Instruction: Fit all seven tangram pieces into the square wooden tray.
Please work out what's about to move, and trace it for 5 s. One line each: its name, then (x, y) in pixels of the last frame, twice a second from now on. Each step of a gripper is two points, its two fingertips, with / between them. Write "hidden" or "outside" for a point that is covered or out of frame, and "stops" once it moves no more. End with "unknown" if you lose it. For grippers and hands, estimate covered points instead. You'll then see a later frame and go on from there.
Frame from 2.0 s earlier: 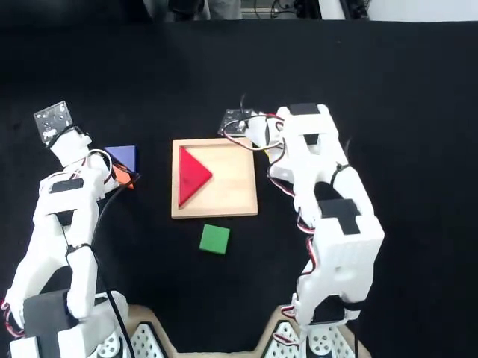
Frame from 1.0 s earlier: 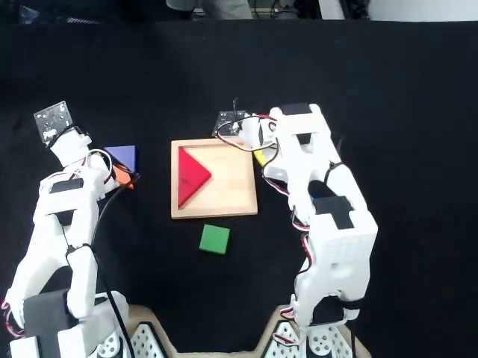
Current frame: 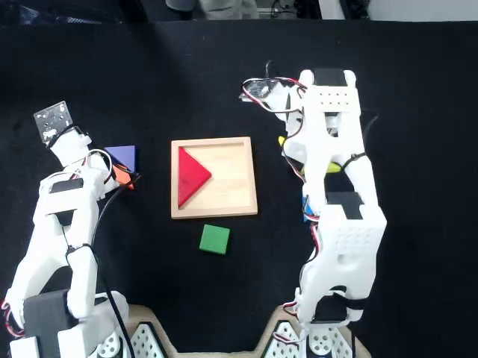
right gripper: (302, 155)/(311, 139) (296, 154)/(312, 135) (307, 166)/(322, 140) (314, 178)/(332, 149) (306, 178)/(320, 149) (306, 179)/(320, 150) (306, 179)/(320, 151) (305, 177)/(318, 152) (303, 174)/(315, 153) (302, 172)/(313, 153) (302, 167)/(312, 150)

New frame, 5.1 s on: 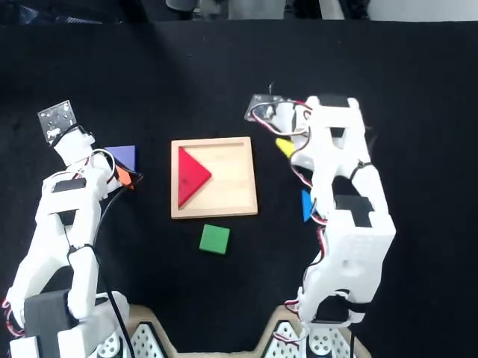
large yellow triangle: (302, 159) (298, 181) (274, 192) (235, 196) (226, 197) stops
left gripper: (100, 178)/(108, 175) (100, 178)/(108, 175) (100, 178)/(108, 175) (100, 178)/(108, 175) (100, 178)/(108, 175) (100, 178)/(108, 175) (100, 178)/(108, 175) (100, 178)/(108, 175) (100, 178)/(108, 175) (101, 177)/(111, 172) (103, 171)/(124, 162)
right gripper: (302, 166)/(311, 148) (304, 182)/(305, 166) (276, 192)/(274, 175) (238, 198)/(233, 181) (228, 200)/(222, 183) (226, 202)/(219, 185) (225, 200)/(216, 182) (226, 193)/(218, 170) (236, 168)/(235, 142) (261, 179)/(269, 157) (309, 167)/(329, 160)

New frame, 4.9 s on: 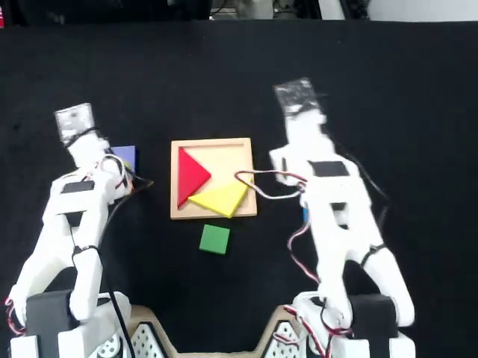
large yellow triangle: (223, 197) (223, 197) (223, 197) (223, 197) (223, 197) (223, 197) (225, 194) (225, 190) (225, 187) stops
green square: (214, 239) (214, 239) (214, 239) (214, 239) (214, 239) (213, 239) (208, 242) stops
left gripper: (105, 173)/(126, 164) (95, 163)/(114, 154) (171, 169)/(189, 180) (207, 199)/(215, 222) (212, 208)/(225, 238) (215, 211)/(228, 239) (216, 212)/(229, 235) (217, 205)/(230, 225) (216, 194)/(230, 212) (217, 166)/(240, 175) (170, 141)/(199, 145)
right gripper: (302, 166)/(323, 157) (334, 172)/(350, 172) (363, 160)/(376, 163) (377, 152)/(386, 156) stops

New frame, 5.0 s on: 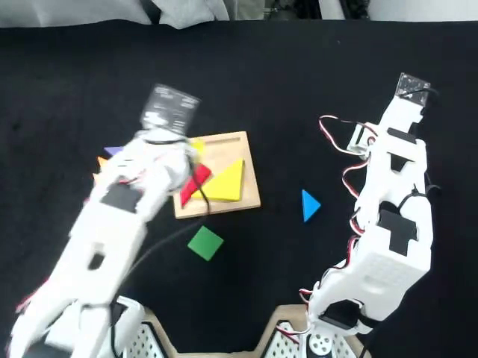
left gripper: (170, 141)/(199, 145) (109, 163)/(137, 159) (110, 168)/(132, 165) (112, 174)/(127, 172) stops
right gripper: (379, 152)/(388, 156) (344, 148)/(353, 149) (296, 148)/(305, 148) (249, 148)/(257, 147) (239, 152)/(246, 150) (237, 156)/(245, 154) (236, 160)/(243, 158) (236, 162)/(243, 160) (235, 164)/(243, 162) (235, 159)/(242, 157) (227, 158)/(234, 156)

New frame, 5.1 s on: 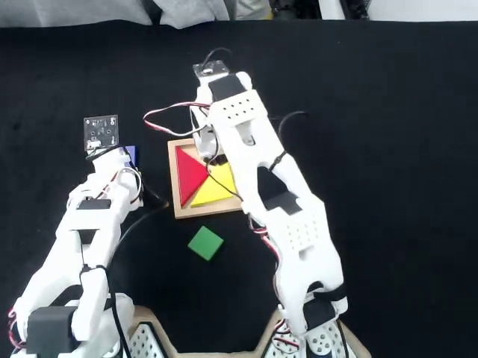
large yellow triangle: (217, 186) (217, 186) (216, 186) (212, 191) (207, 200) (203, 208) stops
square wooden tray: (213, 175) (213, 175) (213, 175) (209, 180) (201, 188) (199, 195) stops
large red triangle: (190, 175) (190, 175) (190, 175) (185, 180) (178, 187) (175, 194) stops
right gripper: (225, 158)/(232, 156) (222, 159)/(230, 156) (220, 159)/(227, 157) (218, 164)/(225, 162) (216, 172)/(223, 169) (216, 178)/(223, 174) (219, 189)/(226, 185) (221, 201)/(228, 196) (220, 202)/(227, 197) (220, 203)/(226, 198) (214, 203)/(221, 198)

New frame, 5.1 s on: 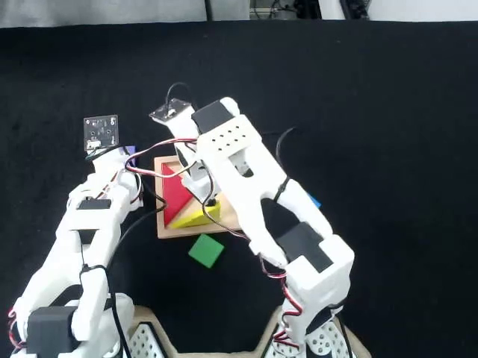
large yellow triangle: (202, 209) (202, 209) (202, 209) (202, 209) (202, 209) (204, 207) (208, 203) (215, 201) (223, 205) (228, 206) (229, 205)
right gripper: (213, 203)/(220, 198) (210, 200)/(217, 195) (215, 203)/(219, 196) (215, 206)/(217, 199) (212, 209)/(214, 203) (212, 209)/(214, 202) (217, 205)/(218, 197) (221, 209)/(221, 202) (227, 219)/(227, 211) (235, 221)/(235, 213) (238, 220)/(238, 213)

